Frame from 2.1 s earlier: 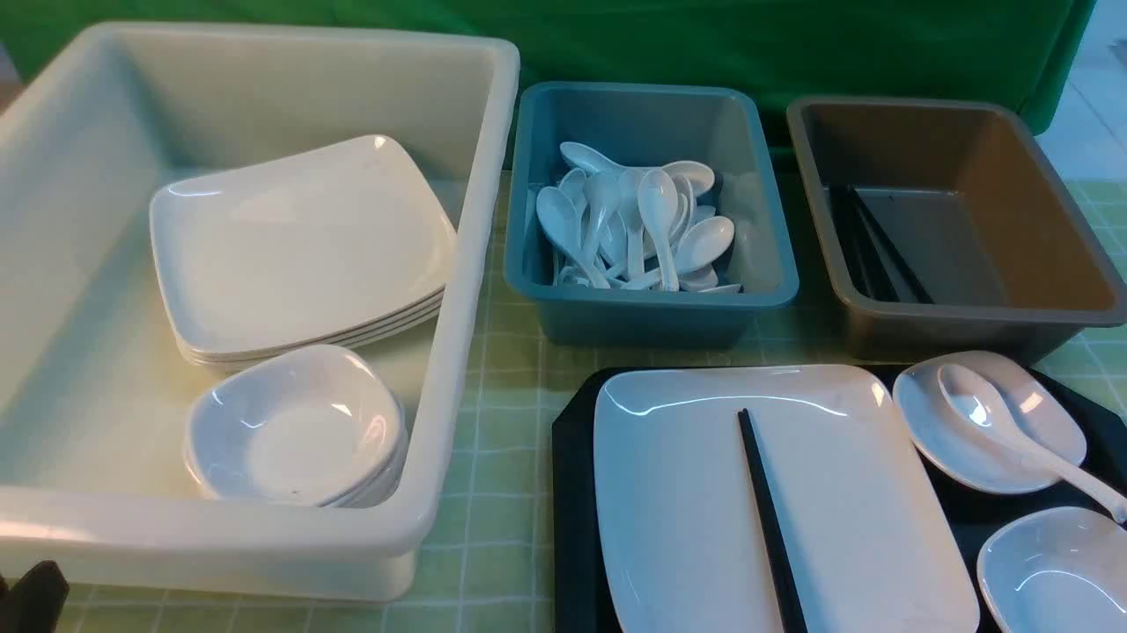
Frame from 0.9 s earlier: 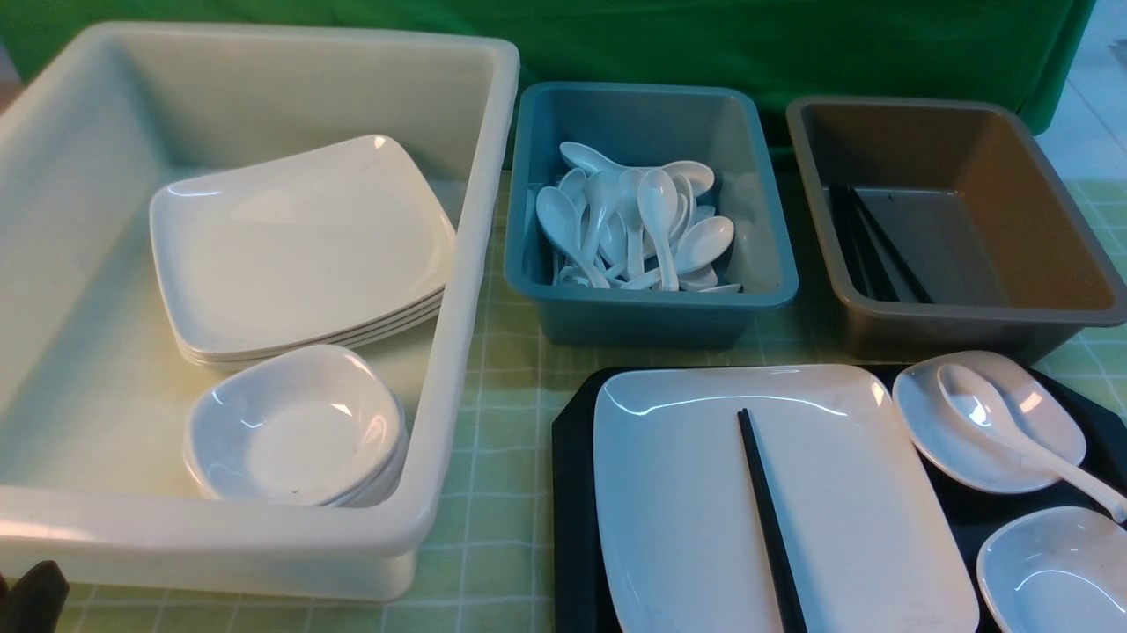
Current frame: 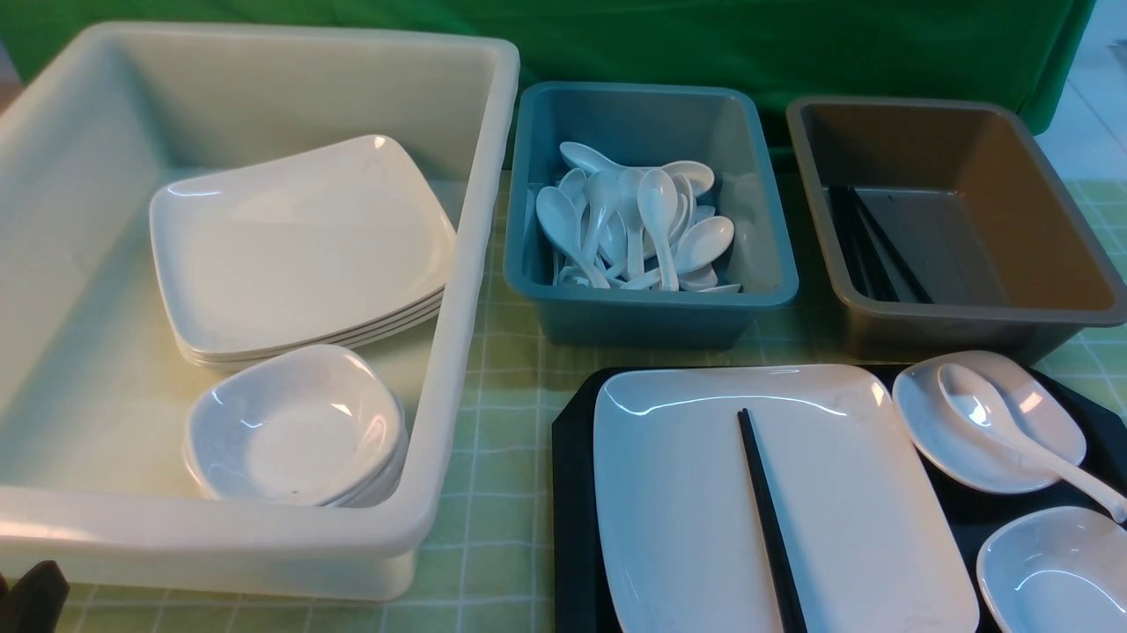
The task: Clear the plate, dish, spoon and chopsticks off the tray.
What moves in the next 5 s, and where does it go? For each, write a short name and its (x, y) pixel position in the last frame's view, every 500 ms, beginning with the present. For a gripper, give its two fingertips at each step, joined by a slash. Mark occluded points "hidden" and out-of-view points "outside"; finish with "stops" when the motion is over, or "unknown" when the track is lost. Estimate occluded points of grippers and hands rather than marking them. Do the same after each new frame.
white soup spoon: (1020, 434) (1020, 434) (1020, 434) (1020, 434) (1024, 438) (1039, 450) (1055, 441) (1059, 347) (958, 193) (831, 205) (704, 217)
robot's right gripper: outside outside outside (957, 588)/(991, 575) outside (1032, 499)/(1081, 485) (1032, 491)/(1056, 483) (1088, 403)/(1091, 402) (821, 144)/(823, 143) (647, 204)/(691, 186) (877, 386)/(882, 384)

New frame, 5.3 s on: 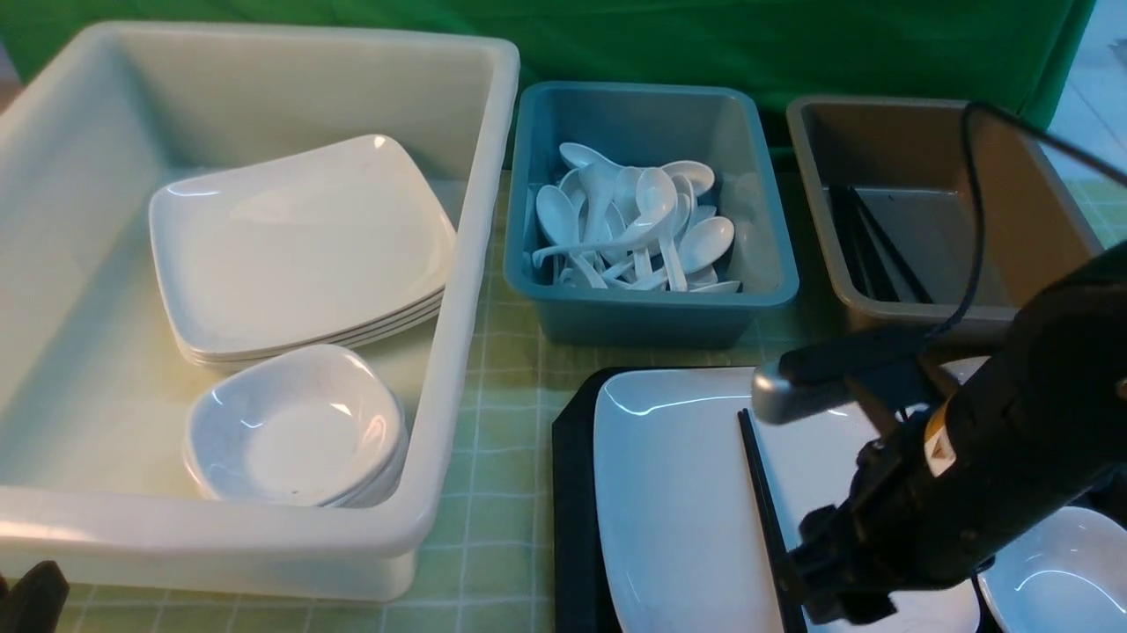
black chopsticks: (771, 526) (773, 515) (775, 504) (777, 493) (926, 164) (915, 186) (892, 235) (886, 248) stops
robot's right gripper: outside/(894, 613) outside outside (822, 611)/(839, 604) (936, 246)/(954, 243) (933, 240)/(965, 242) (1075, 271)/(1078, 271) outside outside outside outside

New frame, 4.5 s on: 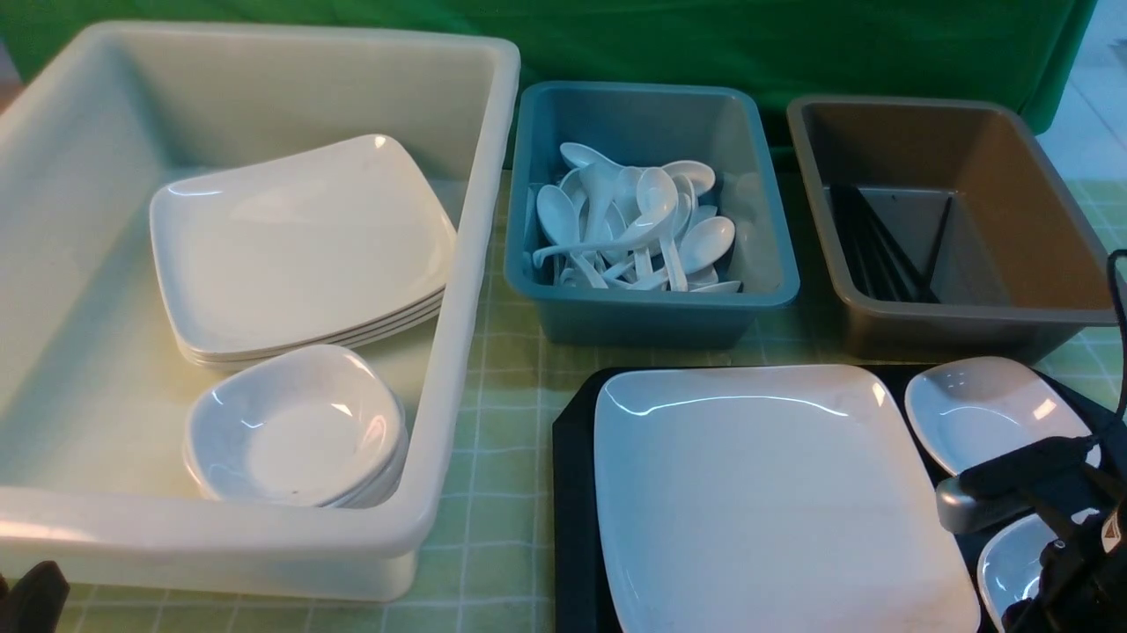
small white dish: (1067, 580) (1081, 598) (922, 443) (763, 287) (291, 239) (289, 424) stops
small white dish: (1002, 427) (1006, 427) (1007, 428) (1008, 429) (1009, 429) hidden hidden (1009, 429) (1009, 429) (1009, 429) (1025, 424)
robot's right gripper: outside outside outside (960, 428)/(962, 424) (365, 371)/(365, 365) (333, 474)/(329, 463) (306, 480)/(289, 420) (676, 183)/(678, 178) (1085, 485)/(1109, 462) (1018, 545)/(1039, 496) (1035, 510)/(1039, 499)

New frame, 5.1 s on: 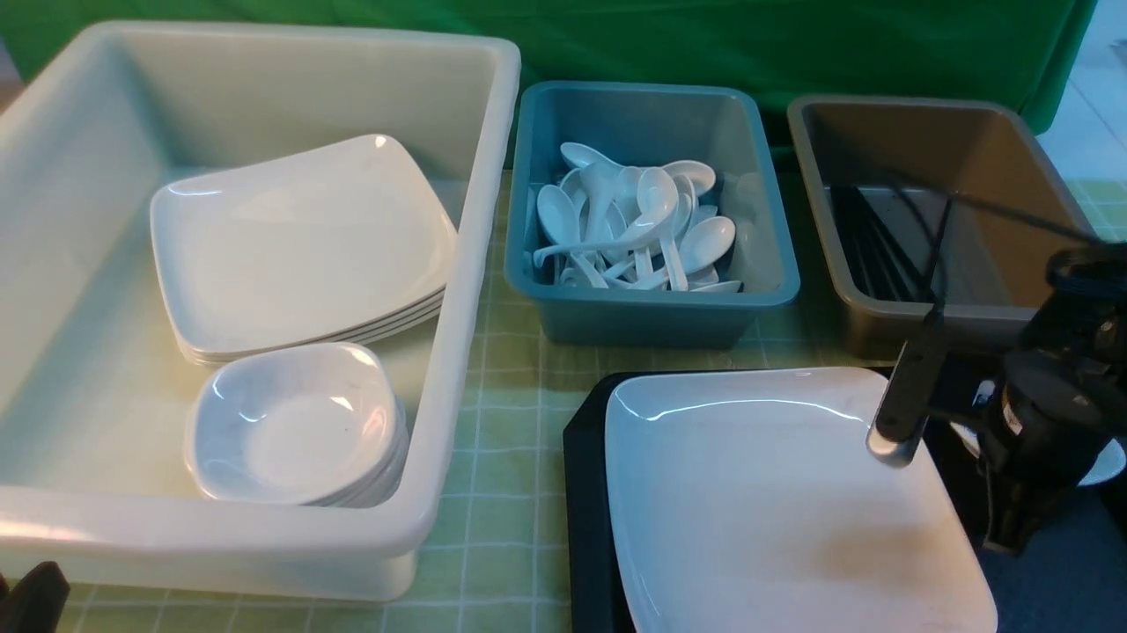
small white dish: (1030, 422) (865, 243) (171, 334) (229, 383) (287, 418) stops
robot's left gripper: outside/(45, 571) outside/(45, 571) outside/(45, 571) outside/(45, 571) outside/(45, 571) outside/(45, 571) (11, 570)/(52, 561) (60, 517)/(45, 496) (336, 537)/(336, 537) outside outside
robot's right gripper: (1046, 501)/(1049, 492) (878, 332)/(881, 327) (284, 461)/(282, 453) (352, 484)/(345, 473) (354, 470)/(320, 418) (362, 415)/(335, 352) (702, 283)/(703, 280) outside outside outside outside

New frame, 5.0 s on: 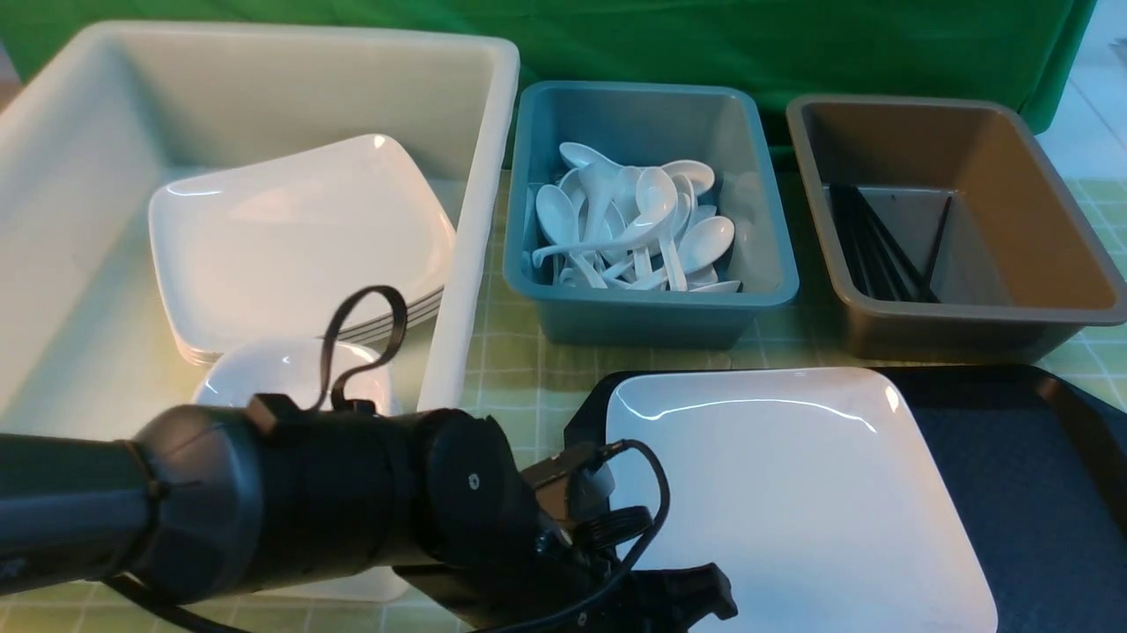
white square plate: (792, 510) (797, 507) (836, 496) (845, 505) (847, 505) (867, 503) (730, 411) (324, 190) (189, 129) (234, 174) (280, 219)
robot's left gripper: outside outside/(719, 621) (698, 577)/(744, 556) (689, 570)/(733, 553) (702, 566)/(747, 552) (730, 564)/(737, 561) (734, 377)/(738, 375) (63, 94)/(65, 89) (94, 237)/(96, 233) (162, 275)/(164, 272) (166, 320)/(196, 280)

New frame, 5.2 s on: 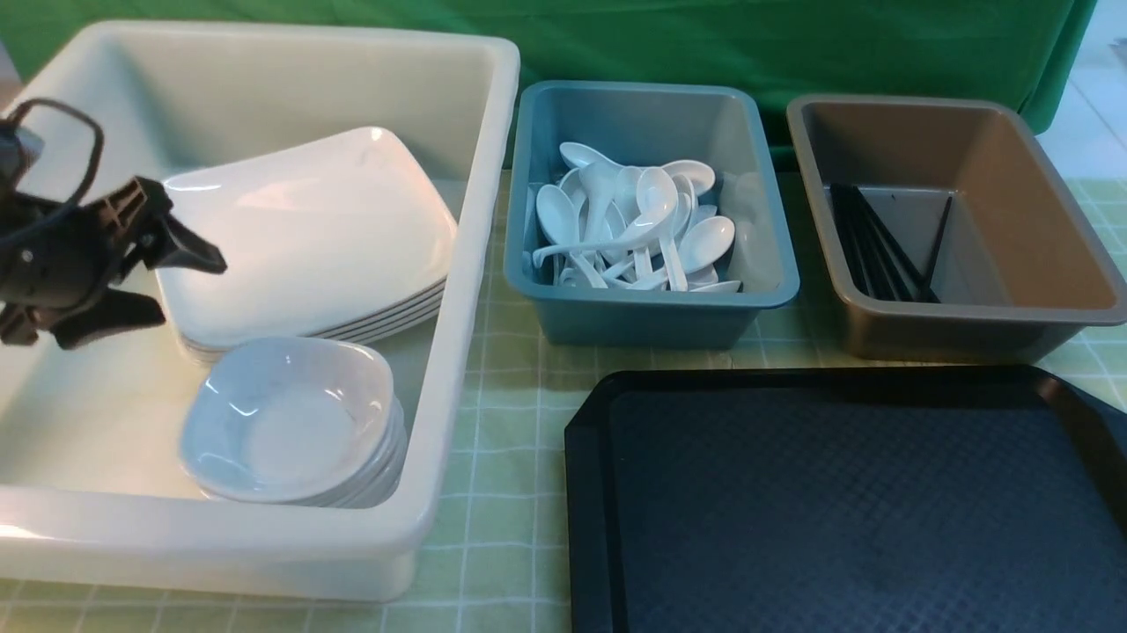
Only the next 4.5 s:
robot's left gripper: (169, 306)/(220, 261) (119, 160)/(130, 154) (93, 112)/(93, 112) outside outside outside outside outside outside outside
robot's right gripper: outside outside (965, 586)/(966, 582) outside outside outside (1107, 616)/outside outside outside outside

